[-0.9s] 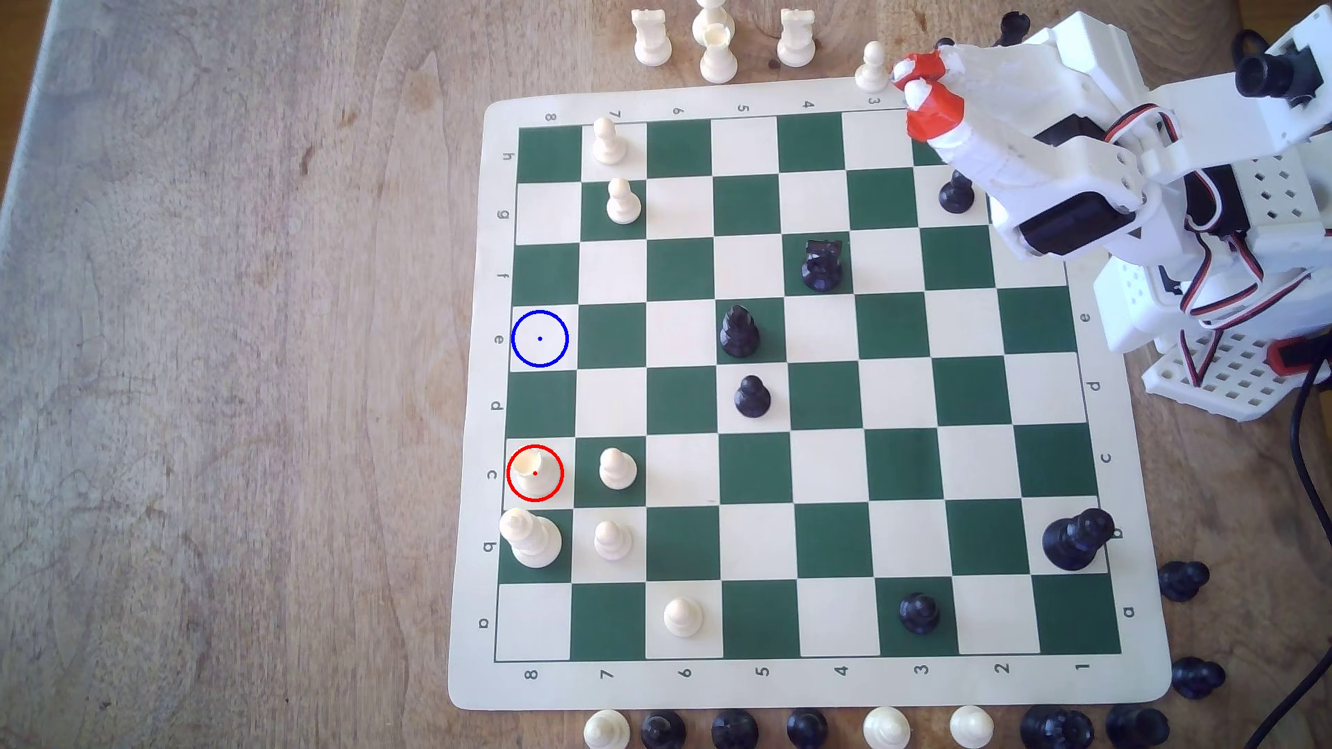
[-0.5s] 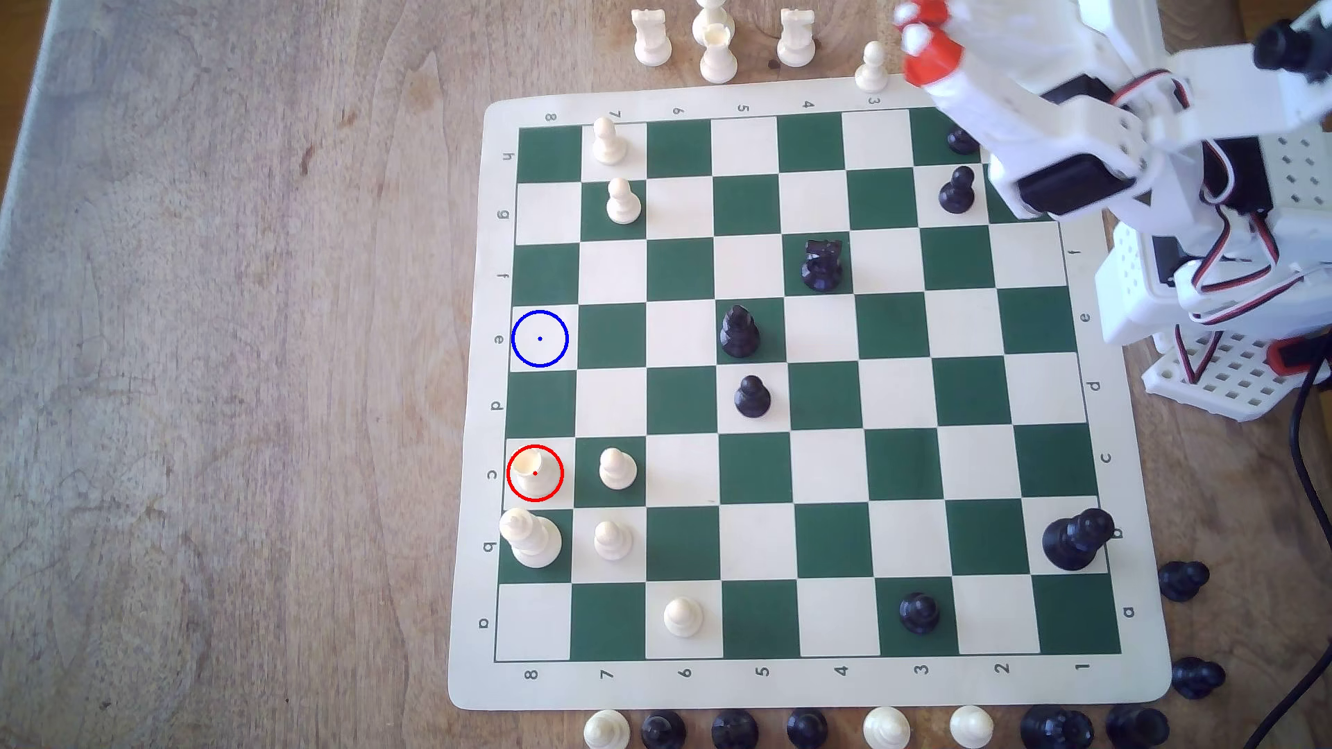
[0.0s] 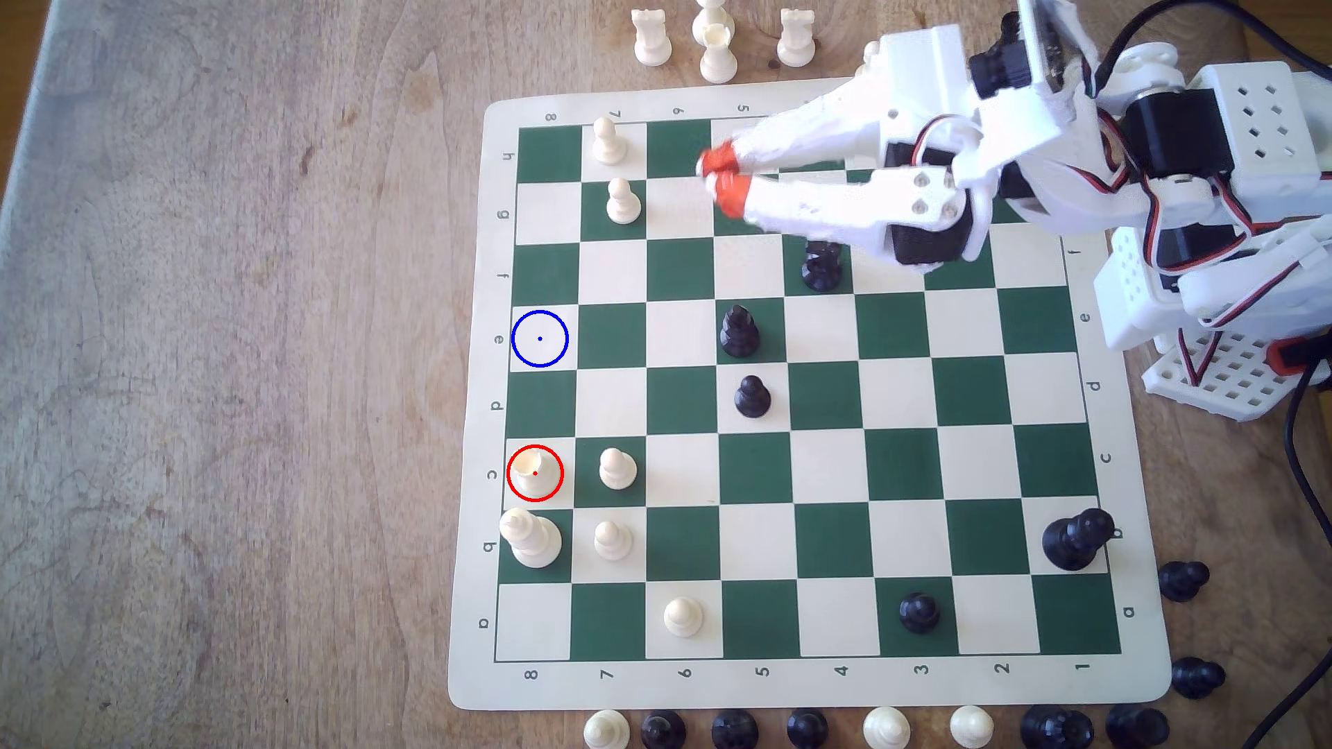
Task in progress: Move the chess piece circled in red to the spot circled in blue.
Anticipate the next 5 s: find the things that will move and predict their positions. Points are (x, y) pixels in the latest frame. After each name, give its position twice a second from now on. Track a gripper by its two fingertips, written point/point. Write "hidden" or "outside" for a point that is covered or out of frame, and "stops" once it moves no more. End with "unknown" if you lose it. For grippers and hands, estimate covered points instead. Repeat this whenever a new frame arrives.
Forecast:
white chess piece: (533, 470) (533, 470) (533, 470) (533, 470) (533, 470) (533, 470) (533, 470) (533, 467) (531, 456) (528, 396) (524, 325)
gripper: (703, 212)/(703, 211) (602, 333)/(602, 332) (565, 356)/(562, 345) (577, 399)/(565, 361) (547, 446)/(536, 410) (534, 483)/(522, 447) (517, 479)/(506, 446) (527, 483)/(518, 455) (527, 483)/(523, 469) (513, 453)/(510, 439) (516, 358)/(515, 345)

